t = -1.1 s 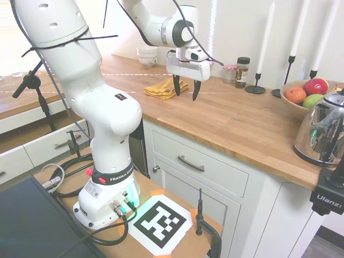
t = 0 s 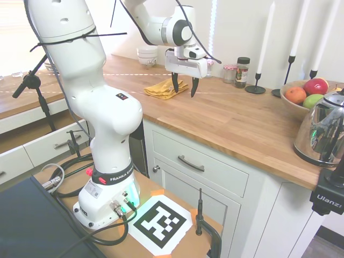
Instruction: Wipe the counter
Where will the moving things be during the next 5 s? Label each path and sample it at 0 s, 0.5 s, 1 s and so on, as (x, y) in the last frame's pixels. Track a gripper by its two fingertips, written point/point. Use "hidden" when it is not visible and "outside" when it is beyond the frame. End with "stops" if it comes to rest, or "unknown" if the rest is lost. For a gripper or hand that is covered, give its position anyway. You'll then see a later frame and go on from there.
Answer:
folded yellow cloth: (166, 89) (166, 89) (166, 89) (166, 89) (166, 89) (166, 89) (168, 89) (170, 89) (172, 90) (176, 91) (187, 93)
gripper: (191, 94)/(178, 90) (182, 87)/(169, 84) (176, 83)/(163, 81) (174, 83)/(162, 81) (176, 88)/(163, 87) (176, 88)/(164, 87) (176, 88)/(165, 87) (174, 88)/(168, 87) (173, 88)/(169, 88) (172, 88)/(172, 88) (186, 91)/(186, 91)

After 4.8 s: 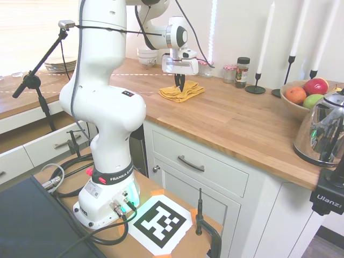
folded yellow cloth: (182, 92) (196, 96) (211, 100) (222, 104) (234, 109) (222, 105) (205, 100) (188, 94) (175, 90) (163, 88) (163, 88)
gripper: (180, 89)/(180, 89) (195, 94)/(195, 94) (210, 97)/(210, 97) (224, 101)/(224, 101) (234, 105)/(234, 105) (225, 103)/(225, 103) (207, 95)/(207, 95) (187, 92)/(187, 92) (174, 88)/(174, 88) (163, 86)/(163, 86) (162, 86)/(162, 86)

